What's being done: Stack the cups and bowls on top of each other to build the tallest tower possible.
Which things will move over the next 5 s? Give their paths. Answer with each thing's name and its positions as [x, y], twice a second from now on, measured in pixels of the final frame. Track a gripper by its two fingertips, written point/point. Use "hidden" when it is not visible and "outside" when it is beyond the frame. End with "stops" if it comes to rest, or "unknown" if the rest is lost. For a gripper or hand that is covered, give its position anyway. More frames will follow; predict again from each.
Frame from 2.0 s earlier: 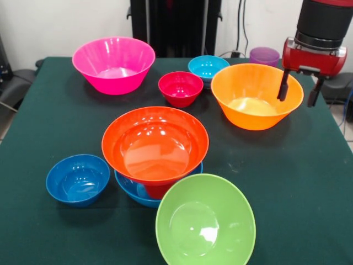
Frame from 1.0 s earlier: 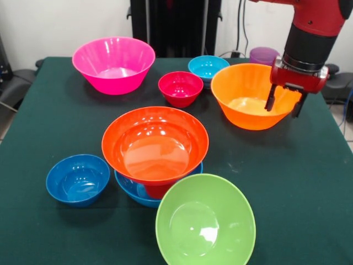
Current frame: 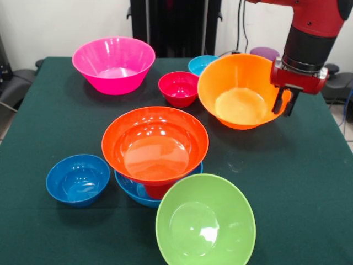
large orange bowl: [244, 91] [253, 95] [266, 54] [268, 33] [233, 40] [204, 54] [196, 68] [191, 78] [185, 84] [164, 86] [145, 90]
gripper: [284, 117]/[281, 117] [293, 93]/[293, 93] [315, 35]/[315, 35] [324, 2]/[324, 2] [285, 9]/[285, 9] [244, 25]/[244, 25] [234, 39]/[234, 39] [229, 51]/[229, 51] [225, 55]/[225, 55] [203, 55]/[203, 55] [180, 58]/[180, 58]

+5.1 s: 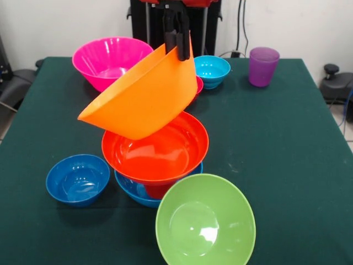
large orange bowl: [142, 91] [145, 108] [145, 117] [140, 117] [116, 105] [114, 101] [125, 98] stops
large red-orange bowl: [155, 146] [155, 146] [148, 142] [140, 138] [123, 125] [120, 114] [132, 109] stops
red cup: [159, 178] [159, 178] [157, 176] [155, 174] [141, 155] [139, 142] [150, 139] stops
large blue bowl: [158, 173] [158, 173] [158, 172] [158, 172] [148, 159] [144, 148] [154, 146] stops
green bowl: [205, 224] [205, 224] [205, 224] [205, 224] [197, 217] [192, 213] stops
small dark blue bowl: [78, 181] [78, 181] [78, 181] [78, 181] [75, 184] [69, 186] stops
gripper: [177, 60]/[177, 60] [177, 79]/[177, 79] [186, 97]/[186, 97] [183, 97]/[183, 97] [202, 101]/[176, 97] [213, 108]/[188, 105] [222, 114]/[196, 111] [225, 120]/[199, 118] [232, 123]/[205, 122] [249, 124]/[222, 123] [261, 116]/[233, 116]

